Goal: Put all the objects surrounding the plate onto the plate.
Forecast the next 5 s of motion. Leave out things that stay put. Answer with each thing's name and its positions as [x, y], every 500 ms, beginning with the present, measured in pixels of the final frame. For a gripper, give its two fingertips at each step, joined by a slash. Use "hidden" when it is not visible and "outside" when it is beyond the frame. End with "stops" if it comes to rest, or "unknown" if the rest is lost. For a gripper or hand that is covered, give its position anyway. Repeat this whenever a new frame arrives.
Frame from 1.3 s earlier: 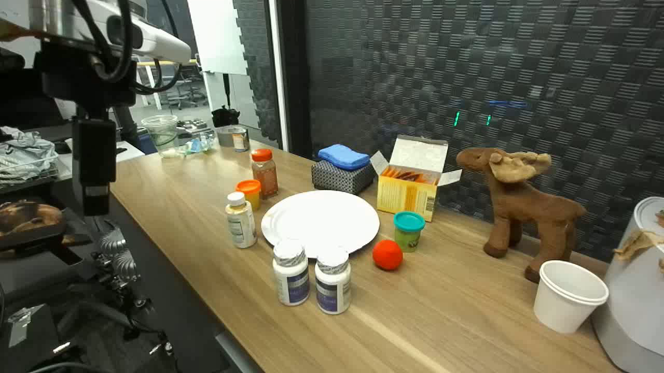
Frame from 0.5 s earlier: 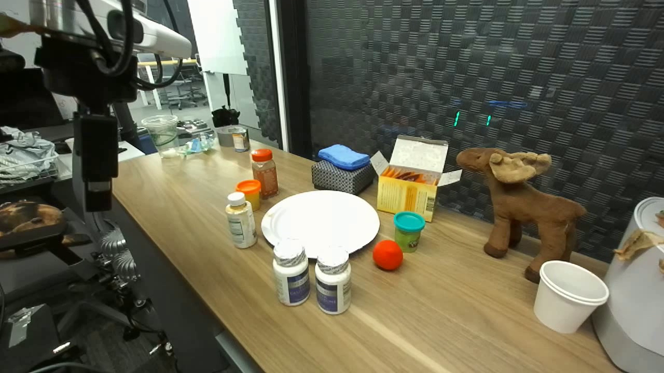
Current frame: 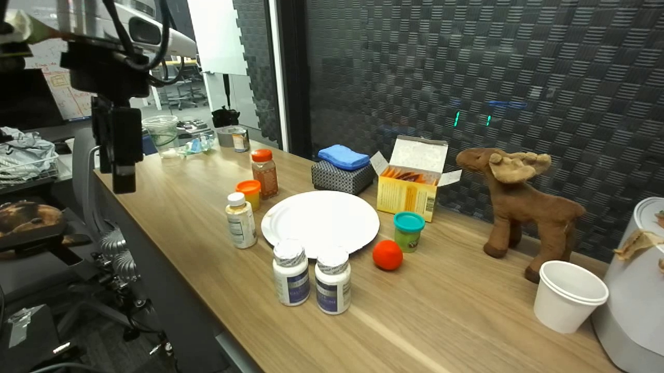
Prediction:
spice jar with red lid: [265, 173] [265, 173] [265, 173] [265, 173] [265, 173] [263, 173] [260, 166] [284, 161] [303, 164] [306, 186] [308, 189]
gripper: [126, 190]/[112, 173] [193, 148]/[173, 138] [237, 150]/[219, 139] [258, 148]/[240, 140] [268, 161]/[250, 154] [272, 161]/[260, 156] [261, 151]/[253, 147] [283, 129]/[278, 125] [305, 151]/[302, 146] [307, 175]/[305, 168] [303, 160]/[301, 150]

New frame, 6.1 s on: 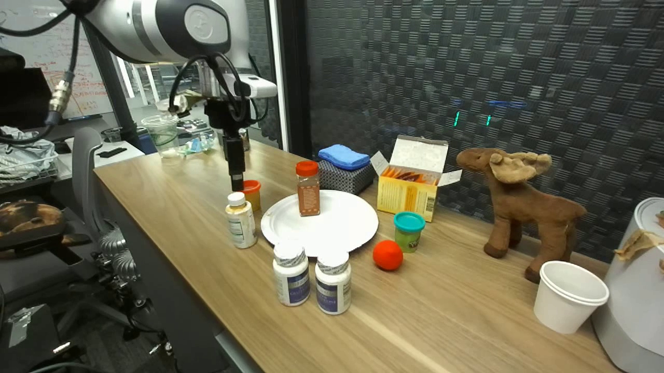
yellow tub with orange lid: [249, 195] [249, 195] [247, 193] [261, 194] [277, 196] [290, 205] stops
gripper: [239, 190]/[234, 176] [250, 198]/[242, 183] [253, 195]/[249, 186] [259, 179]/[257, 169] [279, 195]/[278, 183] [294, 210]/[292, 199] [297, 205]/[292, 187] [264, 188]/[263, 168] [221, 199]/[221, 176] [230, 208]/[230, 184] [232, 209]/[231, 197]

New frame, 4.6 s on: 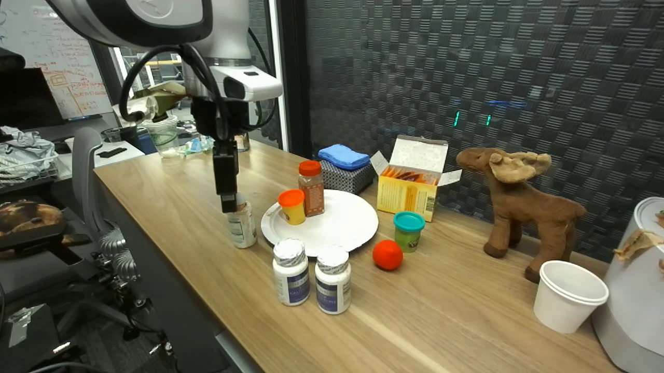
small pale pill bottle with white cap: [241, 221] [242, 220] [246, 213] [259, 202] [289, 198] [319, 195] [338, 193] stops
gripper: [231, 210]/[230, 187] [232, 207]/[232, 198] [232, 207]/[233, 199] [247, 184]/[249, 176] [290, 179]/[291, 172] [322, 181]/[322, 175] [329, 185]/[329, 178] [332, 188]/[332, 177] [337, 179]/[342, 156] [327, 148]/[334, 128] [315, 147]/[325, 127]

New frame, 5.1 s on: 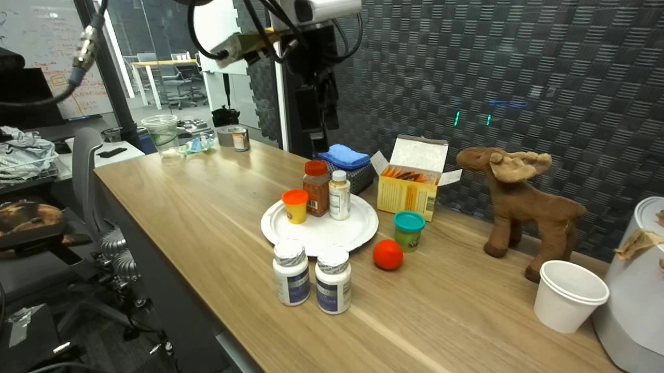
green tub with teal lid: [408, 231] [408, 231] [408, 231] [408, 231] [408, 231] [409, 229] [411, 219] [396, 189] [367, 200] [358, 207] [350, 213]
gripper: [324, 151]/[333, 131] [381, 191]/[389, 167] [406, 197]/[421, 170] [412, 224]/[431, 195] [407, 231]/[428, 203] [406, 239]/[422, 219] [411, 228]/[425, 214] [393, 197]/[407, 184] [358, 209]/[372, 197] [345, 217]/[359, 205] [345, 222]/[364, 207]

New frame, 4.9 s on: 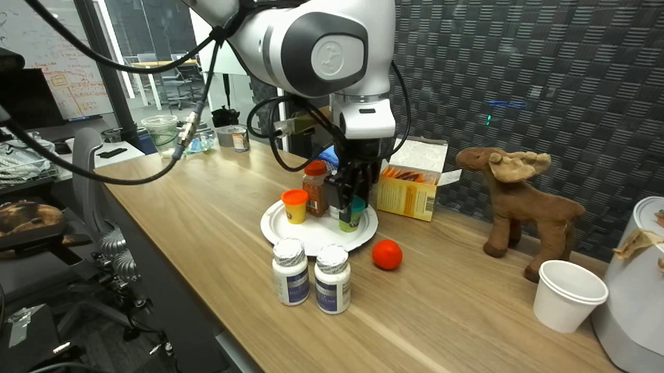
red toy strawberry: [387, 255] [387, 255] [387, 255] [387, 255] [387, 255] [387, 254] [389, 251] [390, 253] [388, 252] [386, 250] [376, 246]
gripper: [346, 222]/[362, 208] [363, 213]/[390, 189] [377, 229]/[411, 203] [363, 247]/[400, 223] [367, 257]/[402, 233] [387, 268]/[410, 251] [413, 240]/[414, 239] [408, 235]/[423, 221] [379, 249]/[408, 222] [363, 277]/[393, 251] [376, 268]/[393, 253]

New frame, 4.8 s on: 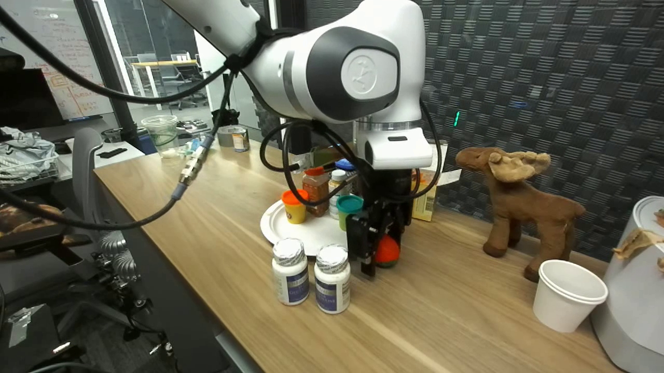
red toy strawberry: [385, 252] [364, 236] [343, 221] [323, 216] [306, 219] [305, 220] [310, 220] stops
gripper: [369, 275]/[392, 254] [381, 249]/[396, 236] [350, 227]/[365, 214] [306, 229]/[319, 216] [301, 223]/[314, 206] [310, 206]/[331, 178] [300, 216]/[332, 183] [256, 246]/[303, 208] [243, 255]/[294, 215] [267, 258]/[312, 219] [283, 265]/[318, 234]

